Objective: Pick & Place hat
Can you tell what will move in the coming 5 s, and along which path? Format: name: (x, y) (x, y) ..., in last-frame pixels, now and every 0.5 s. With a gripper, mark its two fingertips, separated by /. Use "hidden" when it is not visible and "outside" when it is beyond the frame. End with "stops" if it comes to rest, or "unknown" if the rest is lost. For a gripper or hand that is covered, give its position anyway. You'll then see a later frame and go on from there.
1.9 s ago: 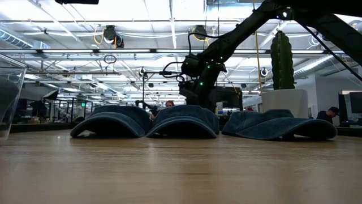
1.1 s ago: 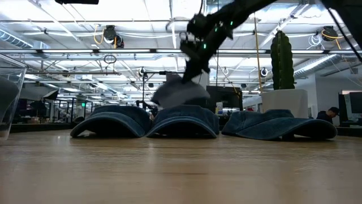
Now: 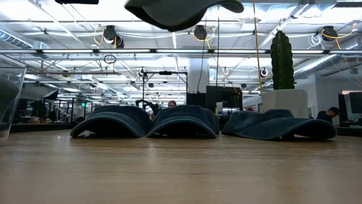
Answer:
gray baseball cap: (180, 6) (174, 2) (173, 1) (165, 4) (159, 8) (157, 14) (157, 14) (158, 16) (172, 23) (171, 18) (165, 14)
robot's left gripper: (100, 1)/outside outside outside (118, 5)/outside outside (139, 4)/outside outside outside outside (159, 8)/outside (157, 14)/outside
robot's right gripper: outside outside outside outside outside outside outside outside (191, 0)/(191, 0) (190, 0)/(190, 0) outside

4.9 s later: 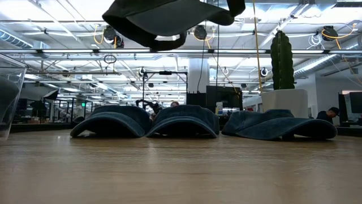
robot's left gripper: (157, 14)/outside (152, 16)/outside (154, 11)/outside (155, 10)/outside (156, 12)/outside (154, 1)/outside outside outside outside outside outside

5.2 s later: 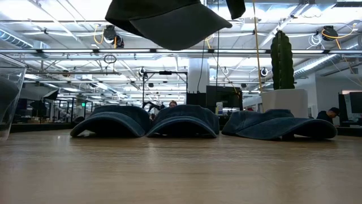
gray baseball cap: (165, 13) (167, 15) (167, 20) (168, 25) (168, 22) (160, 17) (133, 14) (107, 12) (55, 7) hidden hidden
robot's left gripper: outside outside (151, 1)/outside (147, 31)/(146, 9) (163, 9)/outside outside outside outside outside outside outside

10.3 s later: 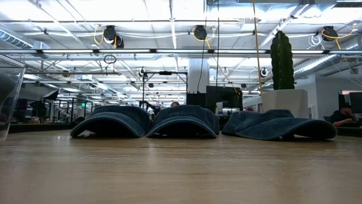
clear plastic bin: (6, 99) (6, 99) (6, 99) (8, 98) (8, 98) (6, 98) (5, 99) (5, 99) (5, 99) (6, 98) (14, 97)

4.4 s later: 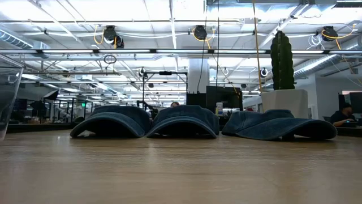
gray baseball cap: hidden (2, 52) (3, 40) (3, 37) stops
clear plastic bin: (5, 99) (12, 98) stops
robot's left gripper: outside outside outside outside outside outside (111, 0)/outside (126, 42)/(126, 41) (128, 50)/(129, 49) stops

